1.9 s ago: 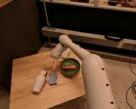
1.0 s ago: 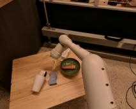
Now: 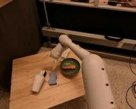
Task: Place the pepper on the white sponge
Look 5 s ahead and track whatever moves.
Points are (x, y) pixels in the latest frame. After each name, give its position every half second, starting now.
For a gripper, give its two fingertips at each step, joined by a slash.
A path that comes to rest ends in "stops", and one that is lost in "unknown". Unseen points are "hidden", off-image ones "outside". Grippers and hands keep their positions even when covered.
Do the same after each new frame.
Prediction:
robot's right gripper: (51, 69)/(42, 60) (53, 68)/(44, 58) (59, 62)/(50, 51) (75, 61)/(68, 49) (76, 62)/(69, 49) (72, 65)/(64, 53) (70, 71)/(63, 60) (69, 68)/(65, 63) (70, 69)/(65, 61) (72, 71)/(67, 62) (72, 72)/(67, 64)

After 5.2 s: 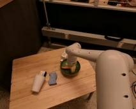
orange carrot: (69, 67) (69, 68) (63, 71) (56, 73) (52, 74) (49, 74) (47, 73) (47, 74) (48, 76) (49, 78) (51, 80)
robot's right gripper: (71, 71)/(67, 65) (69, 67)/(68, 67) (66, 63)/(66, 62) (57, 68)/(56, 67) (53, 73)/(52, 73) (51, 72)/(50, 71) (45, 69)/(44, 69) (45, 69)/(44, 70) (47, 72)/(46, 73) (50, 75)/(49, 75) (51, 77)/(49, 77)

